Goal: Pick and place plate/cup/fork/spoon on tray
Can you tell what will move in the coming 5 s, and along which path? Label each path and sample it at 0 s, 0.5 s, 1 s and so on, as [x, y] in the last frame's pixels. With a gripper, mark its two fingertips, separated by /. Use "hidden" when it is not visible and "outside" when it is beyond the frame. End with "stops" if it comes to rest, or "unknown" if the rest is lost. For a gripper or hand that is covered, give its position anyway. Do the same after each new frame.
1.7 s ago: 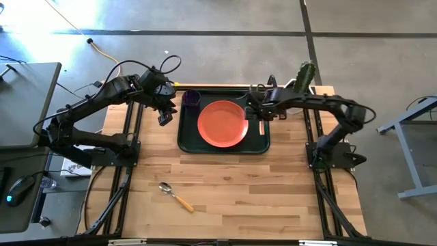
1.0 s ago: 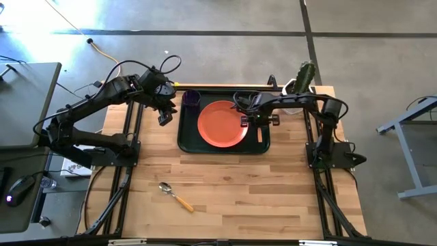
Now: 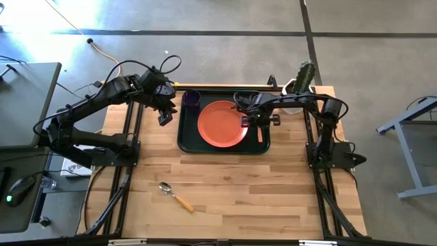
robot's left gripper: [175, 106]/[177, 111] [175, 107]/[176, 112] [168, 127]/[168, 132] [166, 149]/[163, 157] [174, 167]/[170, 175] [179, 187]/[175, 194] [184, 193]/[180, 201] [182, 196]/[178, 204] [184, 194]/[181, 201] [183, 198]/[182, 199] [190, 192]/[189, 193]
robot's right gripper: [257, 128]/[261, 128] [253, 122]/[257, 121] [245, 112]/[249, 111] [242, 97]/[247, 96] [243, 87]/[247, 85] stops

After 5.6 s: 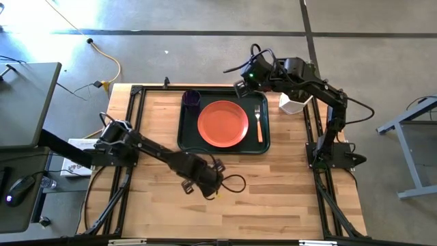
robot's left gripper: [211, 178]/[210, 179] [219, 179]/[218, 180] [217, 183]/[215, 183] [216, 184]/[214, 184] [217, 185]/[214, 186] [218, 185]/[213, 186] [215, 181]/[209, 183] [208, 176]/[203, 179] [202, 166]/[199, 172] [183, 152]/[183, 159] [165, 141]/[168, 148]
robot's right gripper: [247, 80]/[252, 78] [247, 80]/[252, 78] [248, 80]/[252, 78] [248, 80]/[253, 78] [249, 80]/[253, 78] [249, 81]/[254, 79] [249, 82]/[253, 81] [248, 86]/[252, 84] [242, 98]/[249, 95] [238, 115]/[246, 112] [229, 139]/[237, 135]

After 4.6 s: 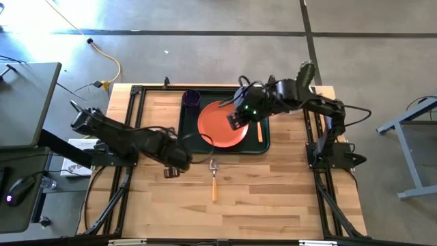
robot's left gripper: [177, 149]/[178, 156] [165, 139]/[168, 146] [162, 135]/[165, 141] stops
robot's right gripper: [237, 119]/[244, 116] [227, 143]/[235, 140] [219, 164]/[227, 161] [215, 180]/[223, 177] [210, 185]/[217, 182] [211, 186]/[218, 183] [215, 184]/[216, 184] [215, 184]/[216, 183] [214, 182]/[215, 182] [212, 180]/[213, 180] [216, 167]/[217, 167]

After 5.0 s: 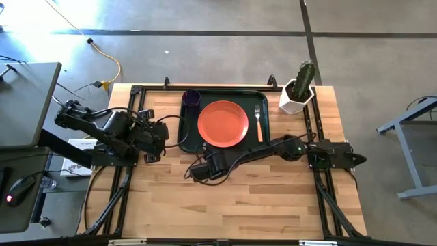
spoon with yellow handle: hidden hidden hidden [247, 114] [254, 119] [254, 123] stops
robot's left gripper: [162, 132]/[163, 139] [162, 131]/[163, 138] [162, 123]/[164, 130] [161, 114]/[163, 121] [159, 109]/[162, 116] stops
robot's right gripper: [216, 167]/[217, 167] [224, 145]/[225, 144] [226, 123]/[227, 122] [252, 114]/[253, 114] [252, 123]/[253, 122] [252, 125]/[253, 125] [252, 129]/[253, 129] stops

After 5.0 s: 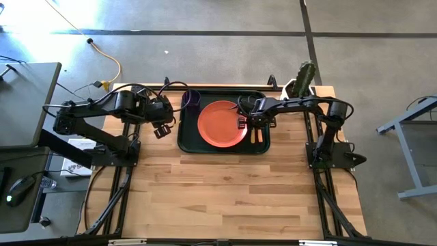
robot's left gripper: [161, 108]/[165, 115] [161, 108]/[165, 115] [162, 110]/[165, 116] [158, 109]/[161, 115] [157, 112]/[160, 118] [159, 118]/[161, 124] [166, 126]/[167, 132] [169, 131]/[170, 137] [171, 134]/[172, 140] stops
robot's right gripper: [251, 128]/[254, 128] [251, 129]/[255, 129] [251, 127]/[254, 126] [246, 120]/[250, 119] [231, 106]/[235, 104] [226, 111]/[230, 109] [225, 117]/[228, 115] [232, 107]/[235, 104] [248, 88]/[251, 85] [252, 102]/[255, 99] [269, 111]/[271, 109]

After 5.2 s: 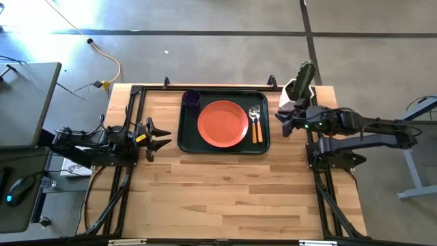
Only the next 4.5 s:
robot's right gripper: [275, 114]/[277, 112] [276, 120]/[277, 118] [272, 129]/[273, 126] [273, 130]/[274, 127] [276, 126]/[277, 124] stops

